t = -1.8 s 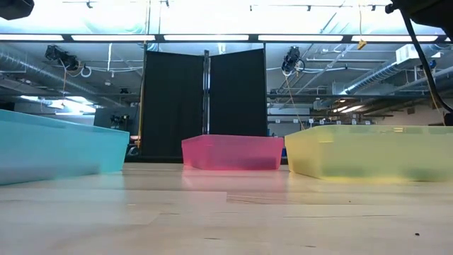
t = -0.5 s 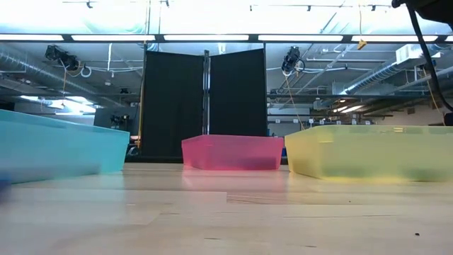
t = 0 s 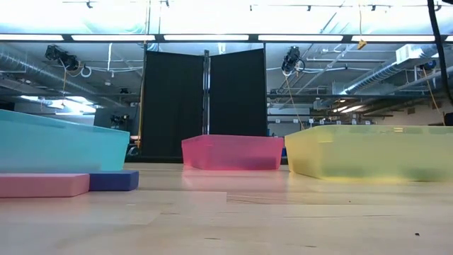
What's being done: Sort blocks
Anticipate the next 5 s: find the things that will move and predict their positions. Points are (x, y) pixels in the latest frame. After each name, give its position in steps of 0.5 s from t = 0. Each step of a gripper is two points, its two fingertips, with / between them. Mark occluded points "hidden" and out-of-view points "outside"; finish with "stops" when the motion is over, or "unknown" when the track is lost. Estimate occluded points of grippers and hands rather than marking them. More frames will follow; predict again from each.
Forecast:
dark blue block: (92, 181) (92, 181) (92, 181) (92, 181) (92, 181) (93, 178) (92, 178) (95, 173) (99, 168) (131, 146) (206, 99)
robot's left gripper: outside outside outside outside (12, 40)/outside (14, 71)/(0, 63) (15, 70)/(1, 62) (18, 70)/(4, 63) (27, 70)/(16, 62) (60, 73)/(51, 66) (119, 128)/(113, 135)
robot's right gripper: outside (12, 171)/(62, 140) (77, 137)/(102, 119) (125, 112)/(142, 120) (92, 170)/(118, 166) (95, 174)/(122, 167) (93, 164)/(118, 160) (111, 185)/(131, 176) (121, 183)/(129, 179) (166, 122)/(171, 120) (228, 82)/(233, 81)

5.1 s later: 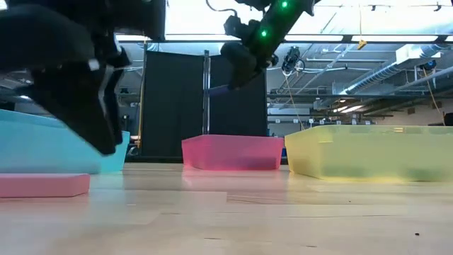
pink block: (40, 185) (47, 175) (79, 184) (74, 133) (69, 83) hidden hidden hidden hidden hidden hidden
robot's left gripper: (116, 142)/(109, 152) (99, 176)/(71, 194) (106, 177)/(72, 197) (106, 188)/(91, 195) (115, 50)/(111, 48) (52, 99)/(42, 100) (88, 11)/(83, 1) (92, 18)/(92, 17) (120, 25)/(120, 25) (99, 36)/(99, 36) (85, 38)/(85, 38)
robot's right gripper: (230, 88)/(234, 87) (220, 67)/(234, 71) (222, 45)/(233, 50) (221, 34)/(233, 38) outside outside outside (386, 14)/(386, 14) (355, 21)/(355, 21) (379, 43)/(379, 43) (389, 54)/(388, 55)

